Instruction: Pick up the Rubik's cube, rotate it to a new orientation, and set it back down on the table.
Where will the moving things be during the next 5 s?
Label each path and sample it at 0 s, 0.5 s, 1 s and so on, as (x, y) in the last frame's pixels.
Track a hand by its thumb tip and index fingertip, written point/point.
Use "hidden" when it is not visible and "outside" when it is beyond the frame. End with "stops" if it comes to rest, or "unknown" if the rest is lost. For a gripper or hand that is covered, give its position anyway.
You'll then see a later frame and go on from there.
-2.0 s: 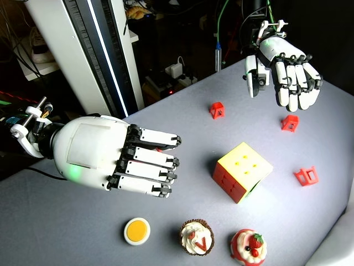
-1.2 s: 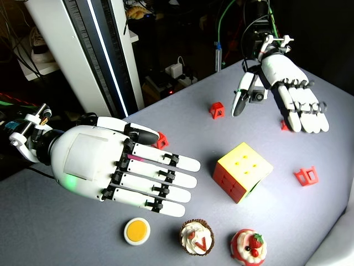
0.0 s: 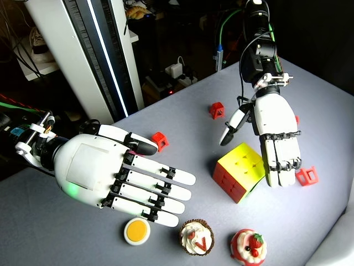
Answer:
Rubik's cube: (242, 172) (242, 172) (242, 169) (241, 166) (241, 162) (242, 152) (243, 143) (243, 137) (244, 133) (247, 131) (248, 131)
left robot hand: (157, 149)/(195, 180) (156, 151)/(194, 182) (156, 150)/(194, 181) (156, 150)/(194, 180) (157, 149)/(196, 178) (163, 148)/(204, 175) (172, 146)/(217, 172) (186, 146)/(233, 170) (197, 144)/(246, 162) (201, 137)/(250, 152) (201, 136)/(248, 151)
right robot hand: (221, 145)/(274, 186) (225, 152)/(271, 193) (225, 149)/(269, 189) (226, 147)/(267, 185) (227, 143)/(264, 179) (226, 133)/(261, 165) (226, 123)/(258, 150) (226, 115)/(256, 138) (228, 111)/(254, 130) (232, 109)/(258, 123) (233, 109)/(256, 122)

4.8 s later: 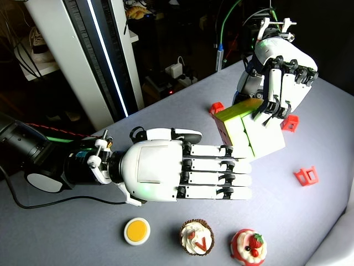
Rubik's cube: (249, 131) (247, 131) (244, 131) (243, 132) (243, 133) (247, 135) (245, 137) (243, 146) (243, 156) (246, 163) (247, 162)
left robot hand: (201, 137)/(249, 152) (201, 135)/(246, 149) (200, 132)/(243, 147) (199, 126)/(240, 139) (197, 115)/(236, 123) (190, 104)/(228, 111) (185, 96)/(225, 103) (180, 89)/(228, 89) (179, 90)/(228, 95) (178, 93)/(227, 99) (176, 93)/(226, 97)
right robot hand: (235, 109)/(256, 121) (231, 109)/(256, 122) (228, 109)/(256, 123) (226, 110)/(256, 125) (228, 110)/(256, 126) (228, 111)/(257, 130) (228, 112)/(256, 135) (228, 121)/(255, 151) (227, 135)/(262, 162) (234, 142)/(278, 171) (229, 119)/(288, 142)

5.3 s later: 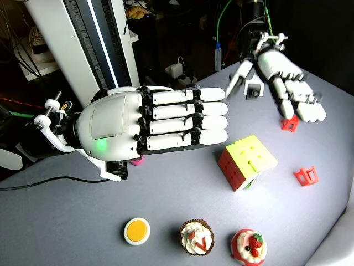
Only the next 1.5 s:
left robot hand: (174, 93)/(225, 94) (166, 90)/(217, 93) (147, 64)/(197, 54) (113, 30)/(158, 2)
right robot hand: (226, 99)/(289, 118) (228, 72)/(300, 79) (239, 55)/(306, 45) (251, 32)/(304, 12)

